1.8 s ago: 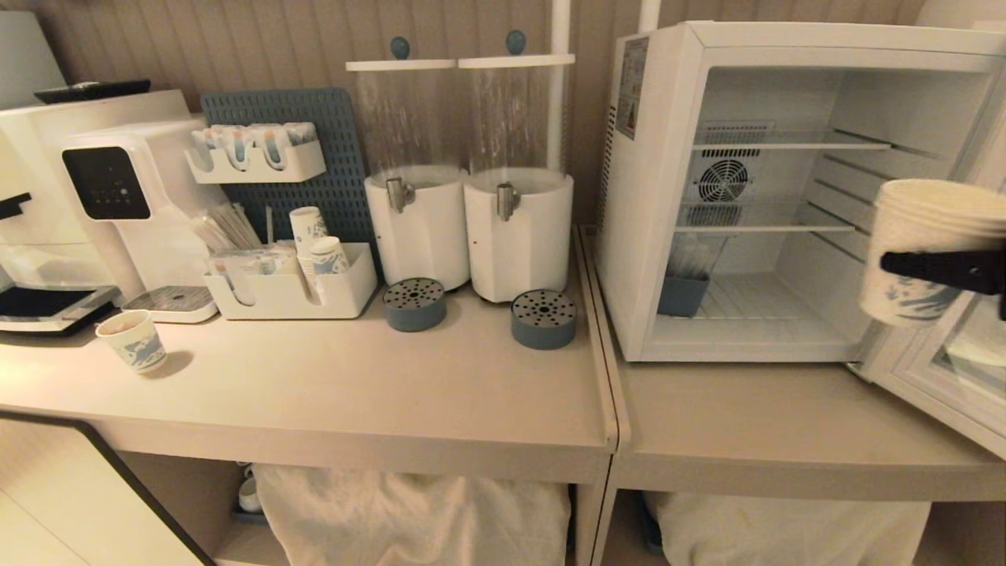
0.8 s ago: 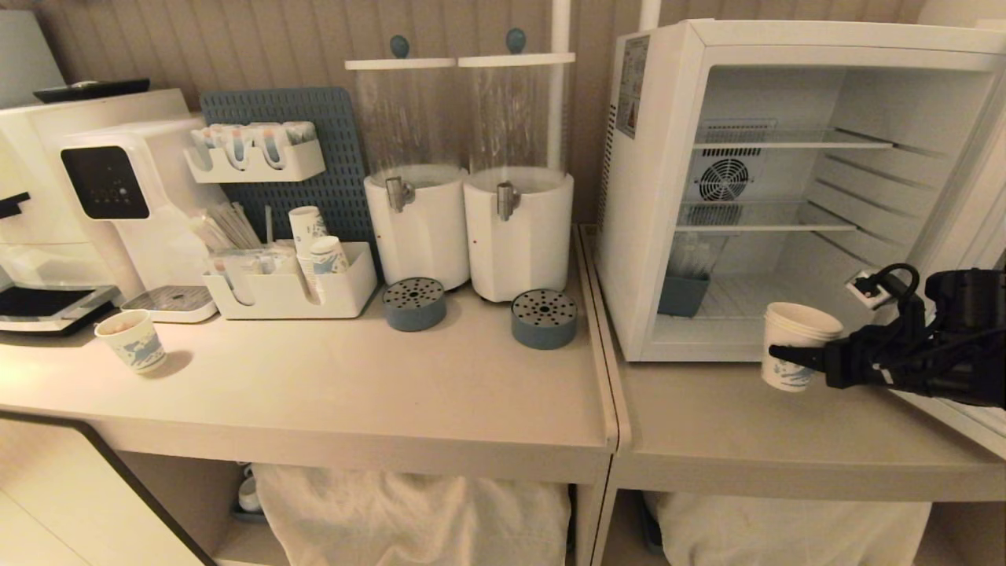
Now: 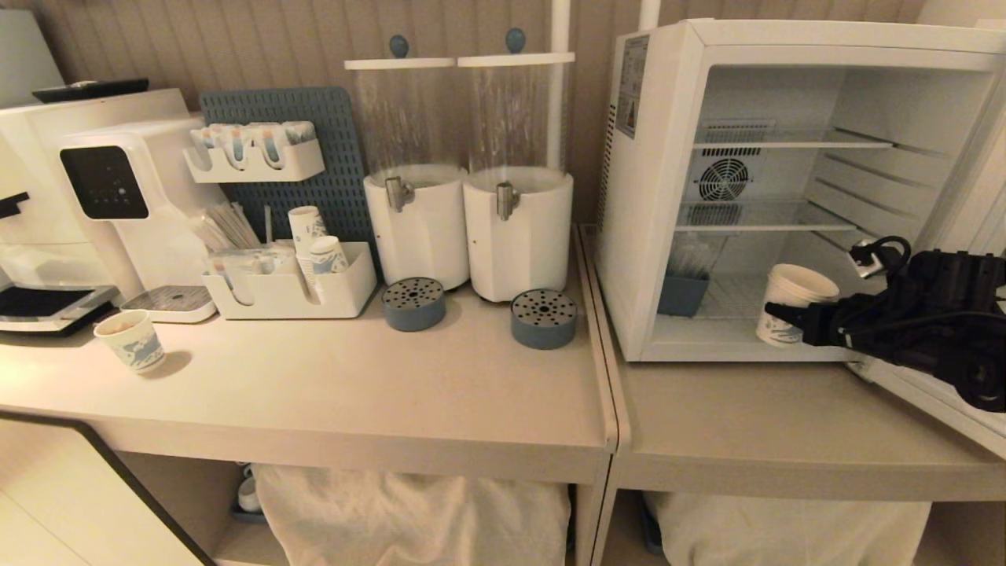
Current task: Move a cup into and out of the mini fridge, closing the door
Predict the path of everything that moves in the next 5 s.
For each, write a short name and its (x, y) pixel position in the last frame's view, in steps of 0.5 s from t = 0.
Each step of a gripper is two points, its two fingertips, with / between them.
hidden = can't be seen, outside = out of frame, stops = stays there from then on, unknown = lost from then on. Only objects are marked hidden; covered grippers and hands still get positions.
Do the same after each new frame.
white paper cup with blue print: (794, 305) (781, 299) (771, 293) (766, 286) (766, 282) stops
robot's right gripper: (761, 308)/(788, 306) (751, 306)/(780, 305) (740, 317)/(769, 316) (732, 321)/(760, 319) (731, 324)/(762, 322) (729, 327)/(766, 325) (732, 345)/(772, 342) (756, 346)/(794, 342) (840, 334)/(842, 334) (1000, 455)/(1002, 454) outside

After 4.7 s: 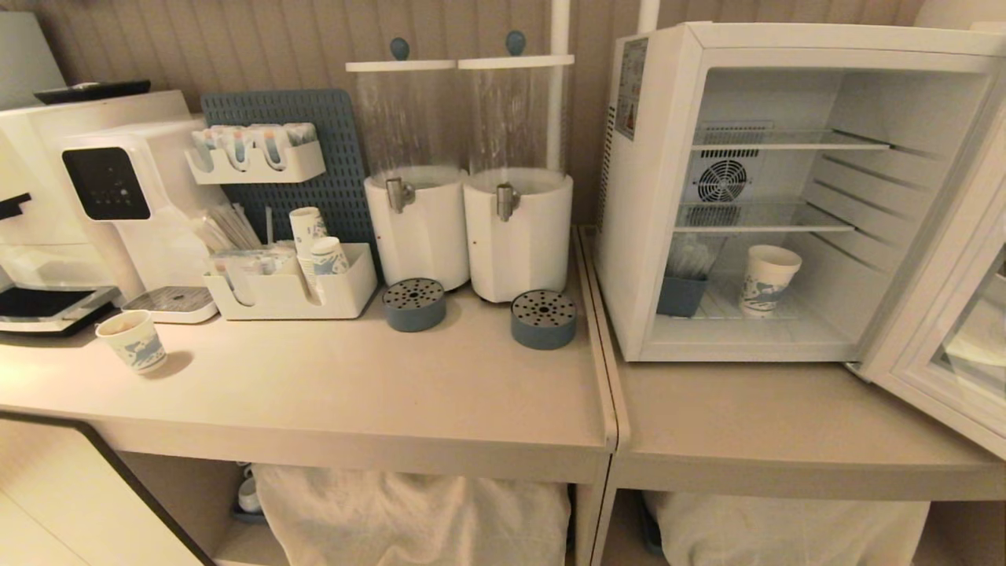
white paper cup with blue print: (770, 278) (770, 278) (770, 278) (754, 267) (742, 259) (683, 259) (617, 260) (553, 262) (519, 263) (510, 264) (506, 264)
white mini fridge door with glass window: (982, 299) (982, 299) (982, 299) (974, 280) (965, 264) (927, 259) (877, 260) (826, 259) (796, 258) (786, 259) (781, 259)
robot's right gripper: outside outside outside outside outside outside outside outside outside (712, 418)/(713, 417) outside

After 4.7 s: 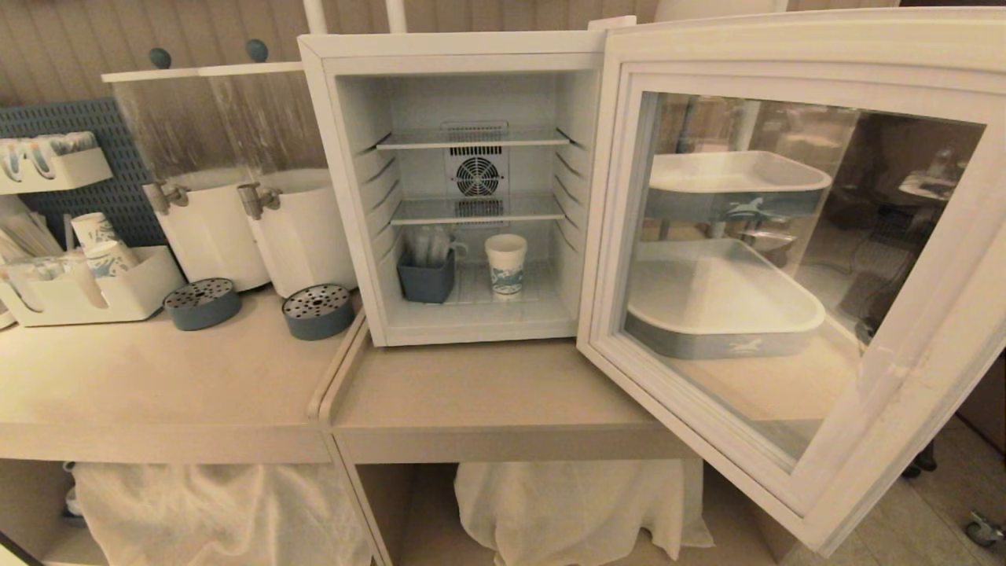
white mini fridge door with glass window: (781, 259) (781, 259) (781, 259) (781, 259) (780, 259) (747, 263) (635, 269) (527, 261) (460, 233) (453, 215) (465, 201)
robot's right gripper: outside outside outside (1002, 199)/(1000, 201) (931, 215)/(929, 216) (883, 241)/(880, 243) (727, 295)/(727, 296) (567, 258)/(569, 258) (484, 201)/(486, 201) (450, 204)/(451, 204) (475, 219)/(476, 218)

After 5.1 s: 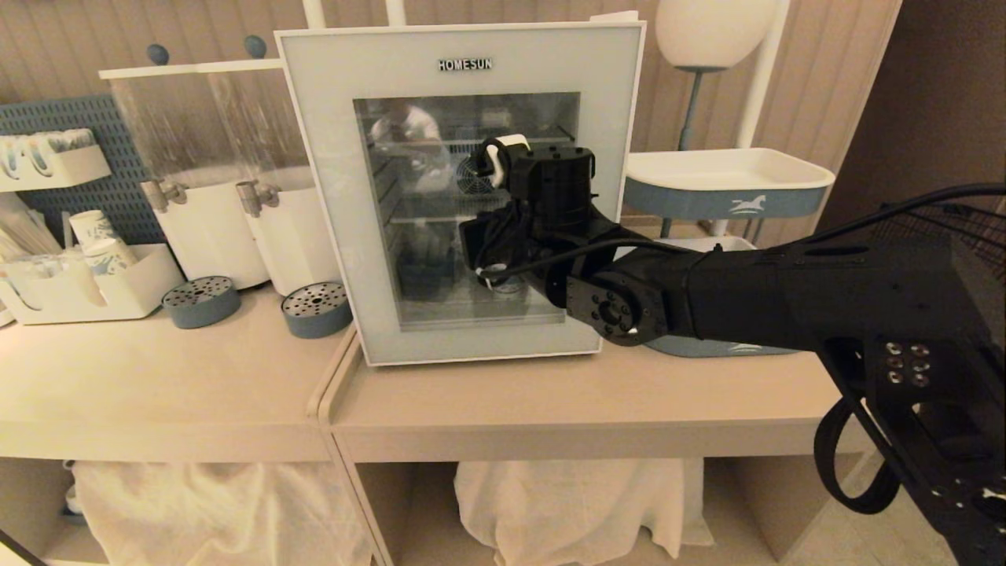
white paper cup with blue print: (506, 264) (506, 264) (506, 264) (506, 264) (506, 264) (506, 264) (506, 264) (509, 264) (525, 264) (550, 261) (553, 280)
white mini fridge door with glass window: (467, 200) (467, 200) (467, 200) (467, 200) (467, 200) (467, 200) (467, 200) (471, 200) (498, 199) (533, 198) (534, 212)
robot's right gripper: (480, 218)/(481, 217) (570, 210)/(571, 210) (752, 241)/(754, 241) (968, 283)/(970, 283) outside outside outside outside stops

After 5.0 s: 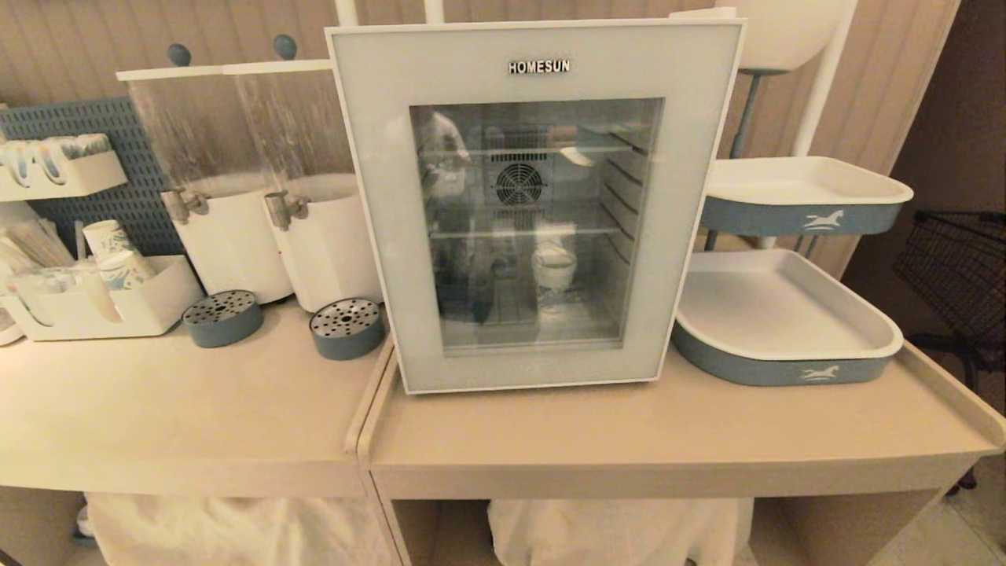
robot's left gripper: outside outside outside outside (57, 157)/(60, 154) (193, 260)/(192, 263) (309, 254)/(297, 267) (363, 252)/(365, 280) (348, 249)/(351, 273) (372, 258)/(373, 283) (381, 262)/(380, 285)

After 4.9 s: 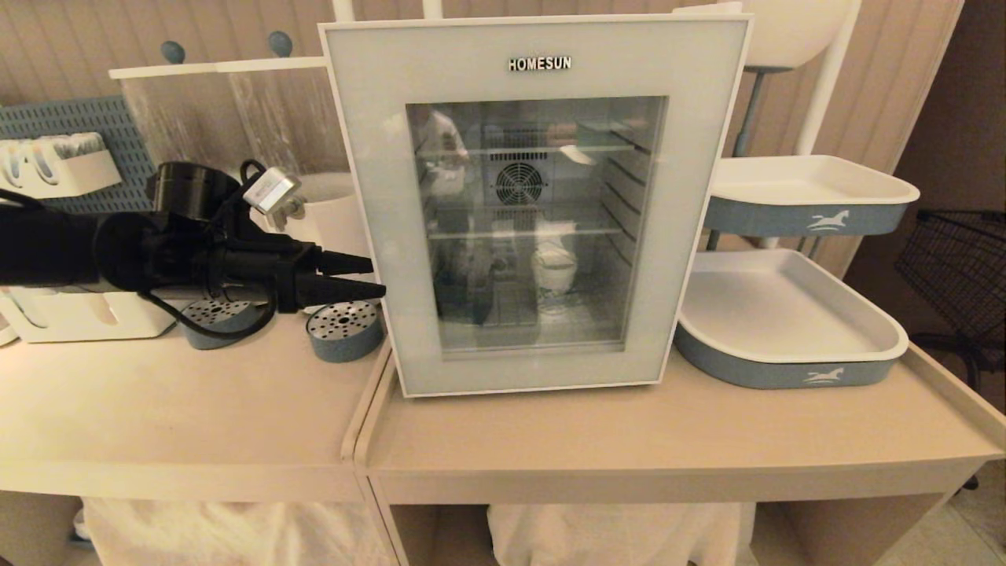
white paper cup with blue print: (555, 283) (555, 283) (555, 283) (555, 283) (555, 283) (555, 283) (555, 283) (555, 283) (557, 282) (586, 282) (639, 284)
white mini fridge door with glass window: (534, 214) (535, 220) (554, 242) (736, 289) (844, 285) (847, 265) (844, 244) (843, 230) (848, 233) (880, 240) (931, 249)
robot's left gripper: (381, 262)/(381, 286) (376, 256)/(362, 277) (383, 267)/(346, 303) (371, 406)/outside (25, 280)/outside outside outside outside outside stops

